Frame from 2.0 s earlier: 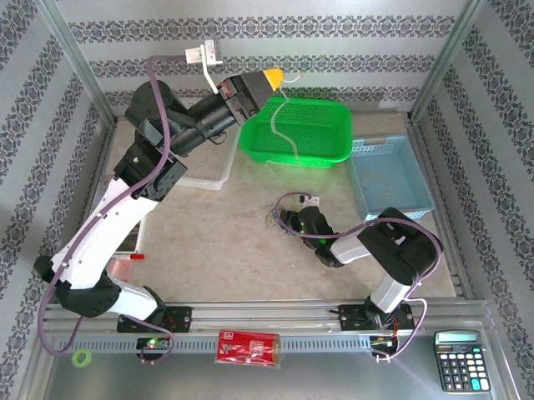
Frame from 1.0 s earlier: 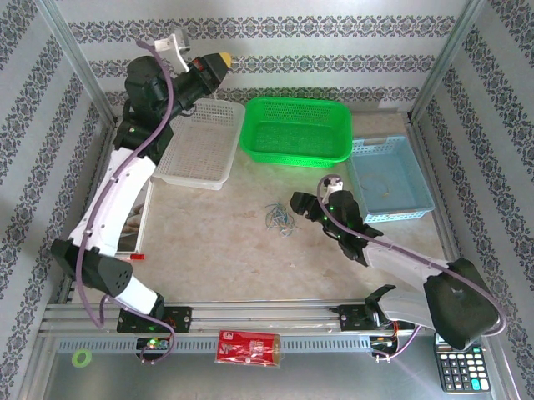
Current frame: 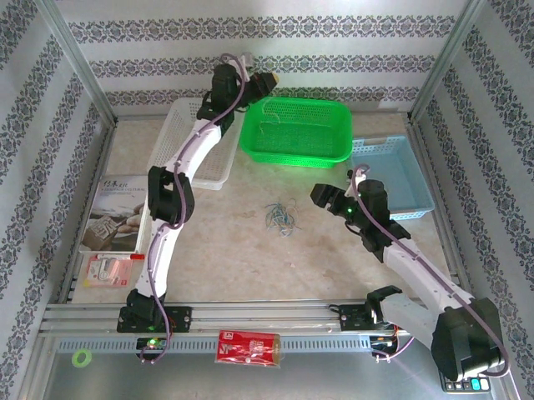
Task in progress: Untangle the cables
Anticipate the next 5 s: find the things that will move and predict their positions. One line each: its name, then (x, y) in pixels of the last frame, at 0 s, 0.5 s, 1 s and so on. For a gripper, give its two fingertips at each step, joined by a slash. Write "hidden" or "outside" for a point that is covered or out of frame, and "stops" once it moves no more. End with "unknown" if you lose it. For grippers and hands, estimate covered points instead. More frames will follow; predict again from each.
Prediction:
thin white cable: (270, 114) (264, 134) stops
robot's left gripper: (275, 79)/(276, 78) (273, 94)/(290, 88) (253, 121)/(272, 115) (253, 175)/(273, 174) (269, 206)/(280, 209) (276, 206)/(284, 208) (280, 208)/(280, 208) (280, 198)/(280, 198) (276, 198)/(277, 198) stops
robot's right gripper: (314, 188)/(329, 194) (314, 184)/(329, 190) (305, 195)/(320, 199) (297, 203)/(311, 205) (303, 203)/(314, 206) (303, 202)/(313, 206) (295, 206)/(306, 210) (287, 208)/(296, 211) (289, 207)/(302, 212) (301, 193)/(314, 200) (293, 193)/(305, 201)

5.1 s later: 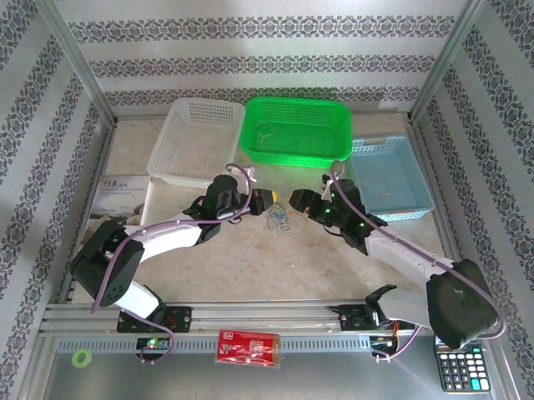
thin yellow cable: (284, 216) (280, 215) (277, 214) (277, 208) (276, 202) (274, 192) (276, 166) (316, 136) (377, 137) (385, 160) (381, 173)
robot's left gripper: (275, 195)/(275, 195) (274, 197)/(274, 197) (272, 198)/(272, 198) (255, 200)/(270, 201) (257, 196)/(274, 203) (263, 202)/(278, 208) (266, 205)/(274, 208) (263, 208)/(273, 211) (259, 195)/(277, 201) (257, 191)/(278, 198) (257, 188)/(278, 194)
robot's right gripper: (291, 197)/(303, 204) (288, 200)/(295, 205) (286, 201)/(286, 201) (286, 172)/(286, 172) (281, 171)/(281, 171) (275, 166)/(275, 166) (279, 144)/(279, 144) (340, 111)/(340, 111) (399, 125)/(399, 125) (415, 143)/(418, 148) (397, 131)/(412, 153)

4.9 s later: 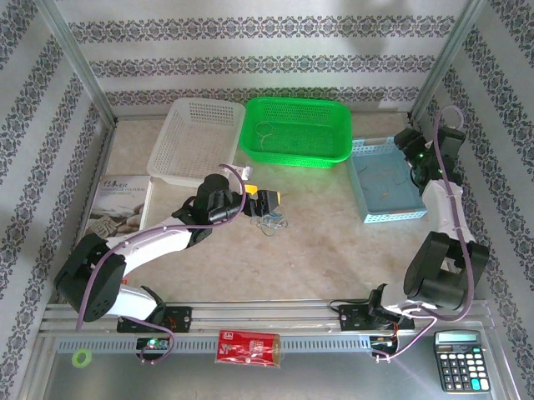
robot's left gripper: (258, 189)/(279, 194) (250, 187)/(273, 191) (234, 193)/(258, 194) (249, 187)/(275, 191) (264, 197)/(287, 205) (267, 208)/(282, 213) (273, 216)/(273, 216) stops
robot's right gripper: (402, 137)/(413, 154) (384, 129)/(400, 149) (332, 162)/(344, 173) (306, 189)/(319, 198) (313, 188)/(326, 197) (310, 193)/(323, 202) (303, 195)/(315, 203) (295, 190)/(306, 199) (284, 188)/(293, 197) (283, 186)/(283, 186) (286, 173)/(289, 177)

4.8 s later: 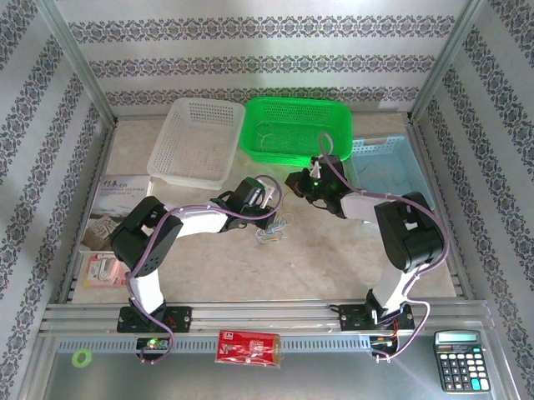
thin yellow cable: (277, 216) (277, 217) (277, 217) (278, 213) (277, 200) (277, 187) (275, 183) (290, 172) (306, 161) (360, 176) (368, 177)
robot's left gripper: (273, 215)/(274, 216) (273, 216)/(273, 216) (274, 214)/(274, 215) (273, 216)/(274, 216) (263, 207)/(275, 212) (256, 195)/(275, 203) (263, 193)/(280, 202) (282, 198)/(286, 201) (289, 201)/(289, 202) (290, 207)/(292, 208) (280, 199)/(292, 206)
robot's right gripper: (285, 181)/(285, 181) (290, 180)/(299, 190) (282, 192)/(290, 205) (282, 186)/(283, 186) (285, 172)/(285, 172) (275, 164)/(275, 164) (274, 162)/(274, 162) (279, 153)/(279, 153) (313, 137)/(313, 137) (369, 140)/(369, 141) (393, 150)/(402, 159)

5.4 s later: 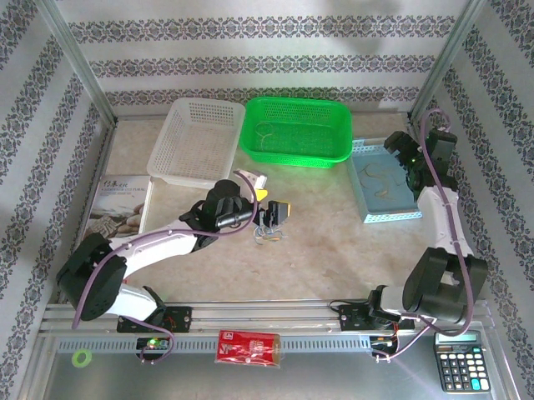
tangle of thin cables: (270, 229) (270, 229) (270, 229) (270, 229) (270, 229) (269, 227) (269, 219) (269, 218) (269, 218) (269, 218) (264, 215)
thin white cable: (272, 226) (272, 226) (272, 226) (272, 225) (270, 223) (269, 219) (271, 212) (271, 210) stops
robot's left gripper: (268, 193)/(289, 205) (252, 188)/(276, 198) (242, 197)/(268, 203) (238, 199)/(264, 205) (225, 198)/(252, 199) (226, 199)/(253, 199) (230, 202)/(256, 203) (249, 206)/(269, 208) (257, 205)/(268, 205) (263, 202)/(271, 202) (264, 196)/(269, 196)
robot's right gripper: (394, 140)/(415, 161) (367, 146)/(384, 162) (304, 186)/(317, 192) (283, 221)/(294, 224) (281, 223)/(293, 225) (286, 215)/(288, 215) (284, 206)/(285, 206) (280, 196)/(280, 196) (277, 197)/(278, 197) stops

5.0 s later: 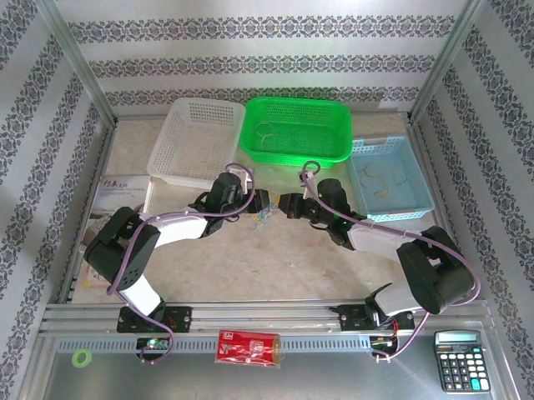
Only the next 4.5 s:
tangle of thin cables: (264, 215) (264, 216) (264, 214) (260, 219) (261, 218) (270, 225) (277, 231) (280, 230) (285, 227) (287, 230)
thin white cable: (268, 208) (268, 208) (270, 206) (265, 211) (266, 208) (272, 216) (277, 220) (279, 211) (281, 196) (288, 158)
robot's left gripper: (264, 196)/(269, 196) (268, 199)/(269, 199) (266, 196)/(267, 196) (265, 195)/(265, 195) (263, 195)/(263, 195) (273, 197)/(273, 197) (267, 200)/(267, 200) (276, 190)/(277, 190) (285, 178)/(285, 178) (284, 148)/(284, 148)
robot's right gripper: (276, 199)/(276, 199) (277, 201)/(277, 201) (279, 205)/(279, 205) (279, 205)/(279, 205) (279, 198)/(286, 199) (279, 199)/(289, 200) (278, 218)/(287, 218) (282, 214)/(295, 214) (279, 207)/(292, 208) (287, 214)/(299, 216)

